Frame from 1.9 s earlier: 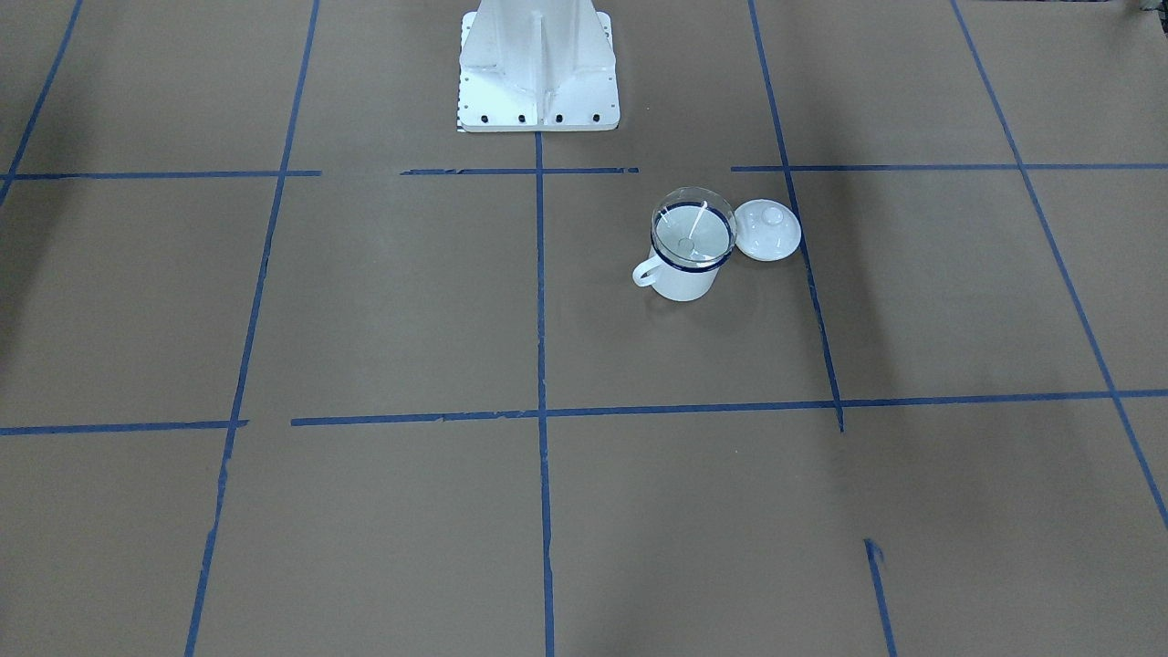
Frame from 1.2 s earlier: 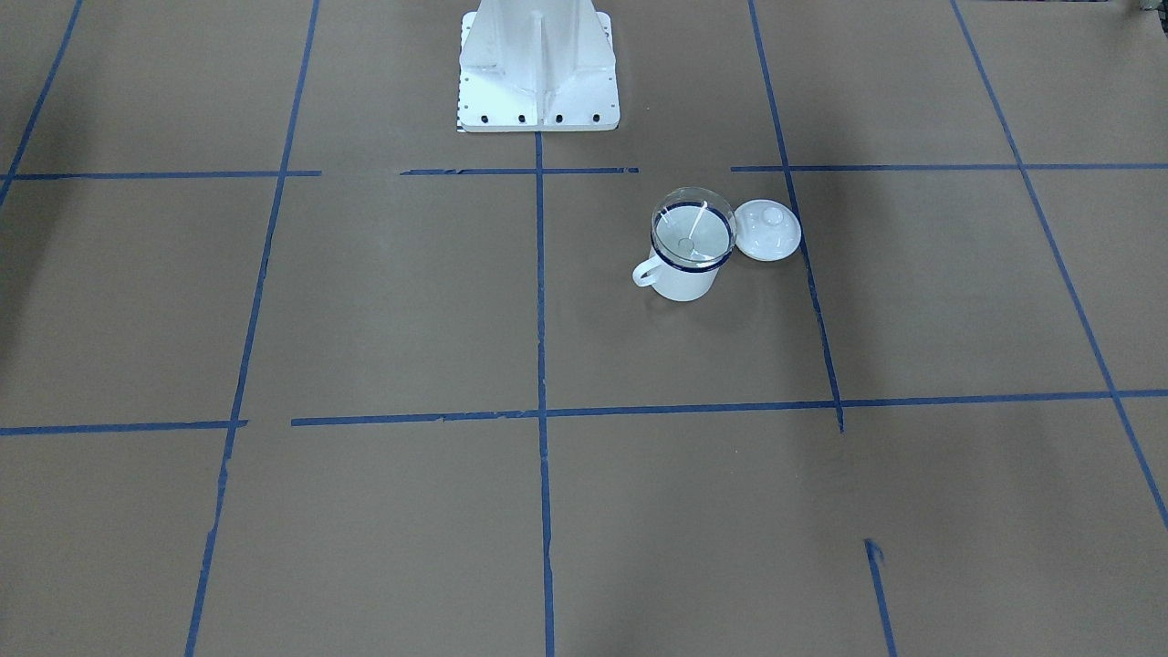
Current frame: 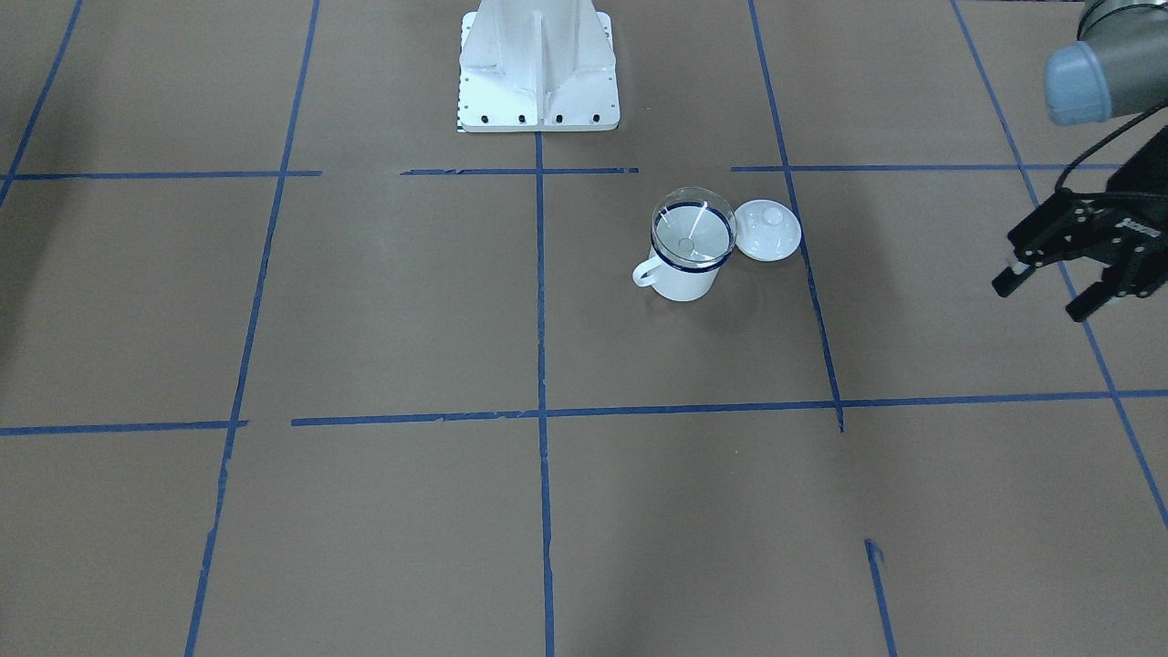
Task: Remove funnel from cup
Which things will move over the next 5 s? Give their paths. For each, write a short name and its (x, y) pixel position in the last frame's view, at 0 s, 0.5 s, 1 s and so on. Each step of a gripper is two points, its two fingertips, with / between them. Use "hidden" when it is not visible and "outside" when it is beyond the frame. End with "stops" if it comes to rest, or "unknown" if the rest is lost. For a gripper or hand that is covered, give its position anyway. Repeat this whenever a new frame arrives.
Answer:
clear funnel: (692, 226) (692, 226) (692, 226) (692, 227) (693, 229) (693, 231) (694, 232) (694, 232) (695, 232) (720, 214) (737, 239)
robot's left gripper: (1071, 316)/(1000, 292) (848, 289)/(783, 277) (736, 258)/(669, 259) (704, 244)/(642, 247) (683, 243)/(651, 244) (672, 240)/(656, 241) (666, 238)/(654, 239) (663, 237)/(652, 237) (663, 228)/(661, 228) (669, 182)/(666, 182) (700, 226)/(696, 227)

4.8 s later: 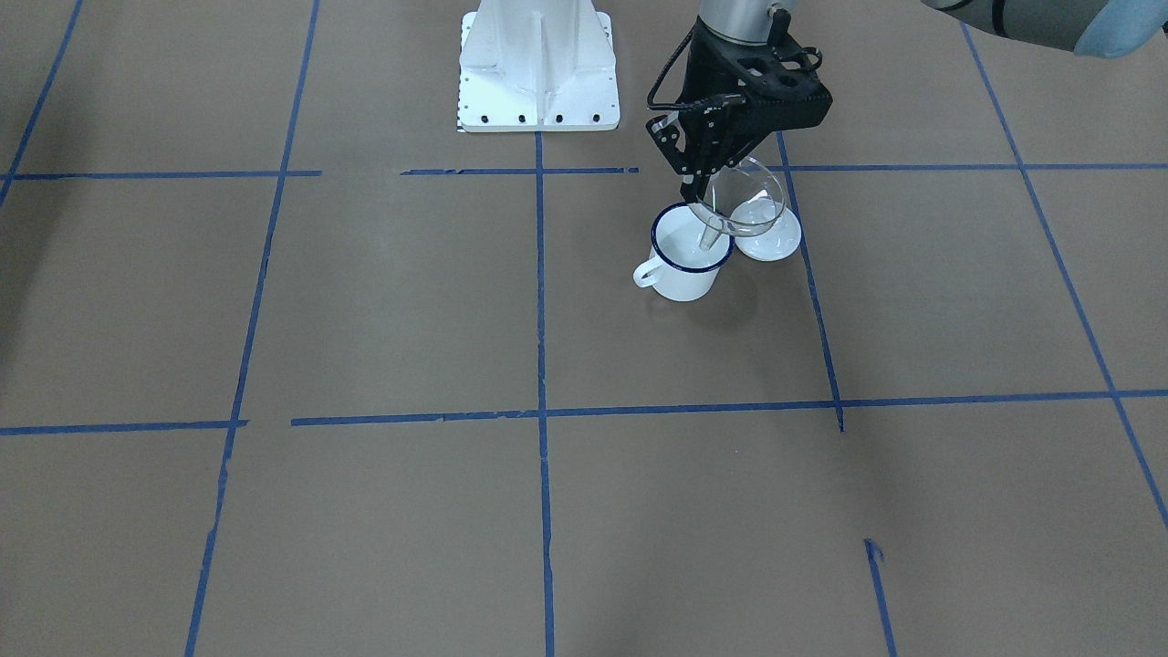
clear funnel: (737, 201) (736, 326) (757, 406) (781, 480) (785, 507) (780, 511) stops
robot's left gripper: (692, 199)/(689, 200) (705, 321)/(702, 322) (752, 464)/(750, 465) (779, 502)/(777, 504) (784, 506)/(780, 512) (786, 492)/(769, 510) (791, 403)/(751, 414) (840, 261)/(786, 267) (855, 198)/(799, 202) (827, 215)/(768, 219) (811, 235)/(760, 237)

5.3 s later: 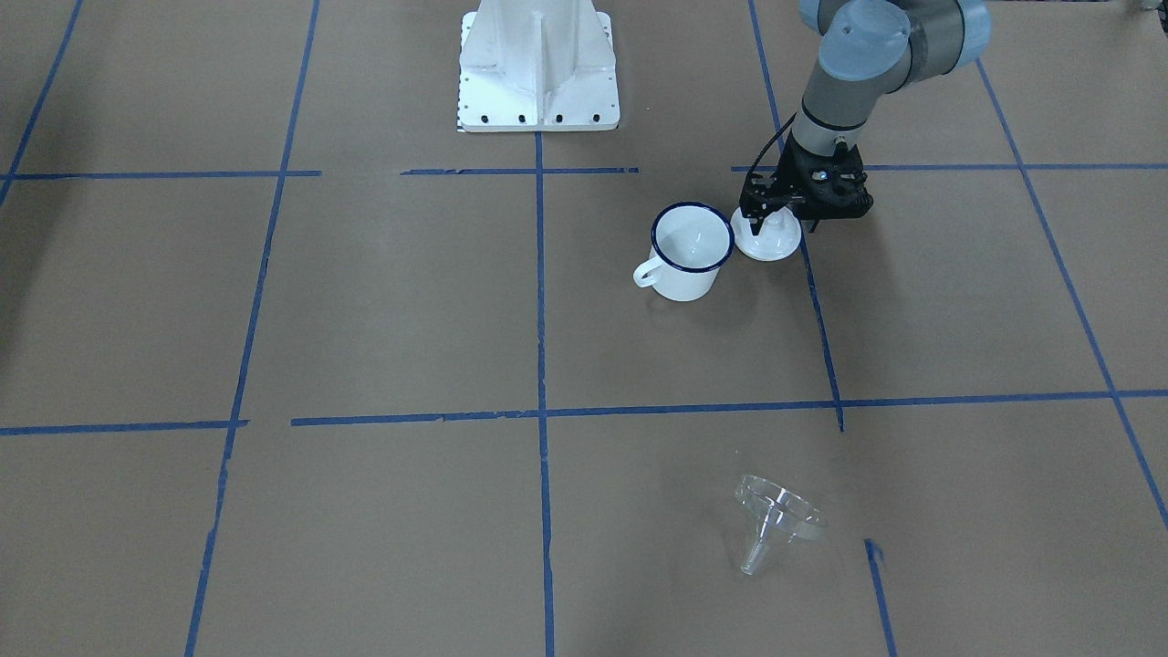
white round lid: (766, 230) (766, 230) (766, 230) (766, 230) (766, 230) (766, 230) (766, 230) (766, 228) (767, 208) (768, 188) (756, 183)
robot's left gripper: (809, 231)/(758, 233) (810, 225)/(760, 225) (803, 219)/(756, 219) (794, 216)/(753, 216) (789, 217)/(755, 217) (788, 218)/(752, 219) (787, 219)/(753, 220) (786, 221)/(756, 221) (783, 222)/(761, 222) (801, 197)/(778, 198) (768, 164)/(743, 165)

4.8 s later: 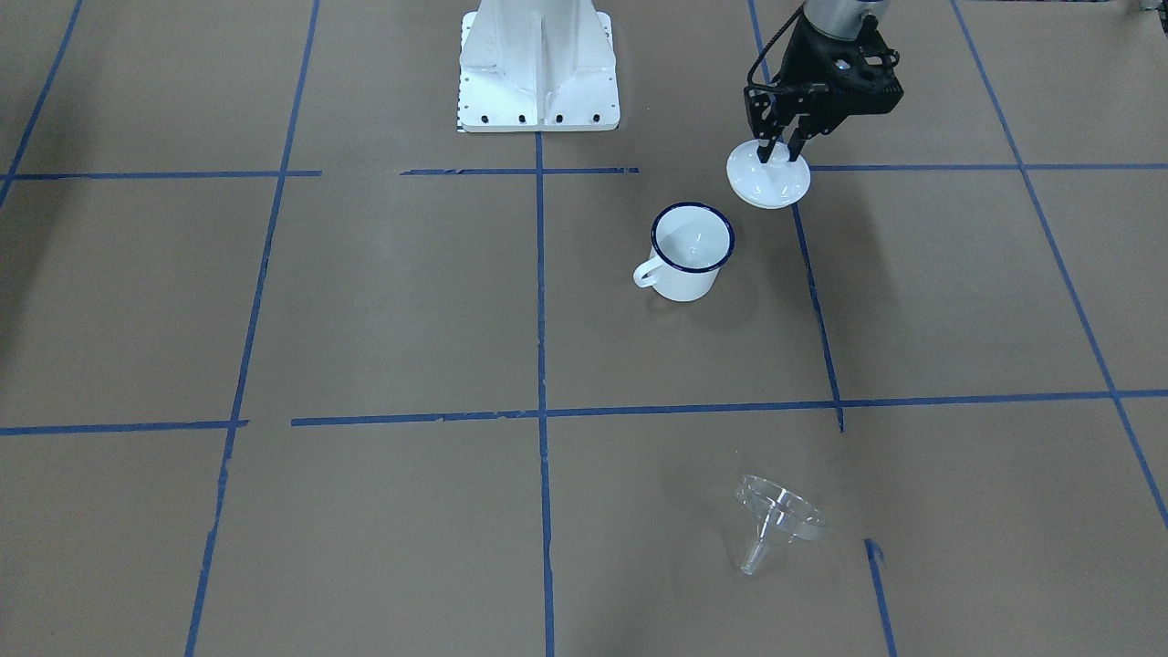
white round lid: (768, 173) (729, 205) (702, 228) stops
robot's left gripper: (791, 161)/(766, 162) (734, 191)/(709, 194) (721, 216)/(696, 218) (718, 221)/(694, 223) (717, 222)/(693, 224) (716, 221)/(692, 223) (712, 219)/(688, 221) (712, 218)/(687, 220) (732, 211)/(670, 216) (776, 214)/(707, 211) (1018, 242)/(938, 231)

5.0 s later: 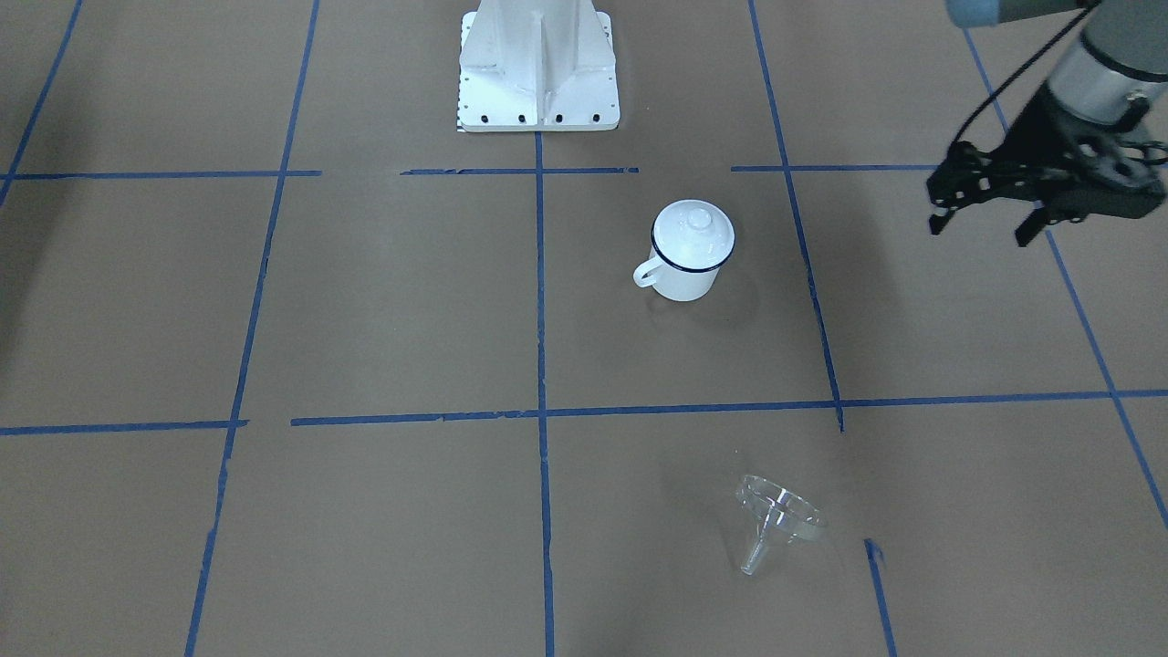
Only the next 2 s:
robot's left gripper: (1010, 242)/(930, 230) outside outside stops

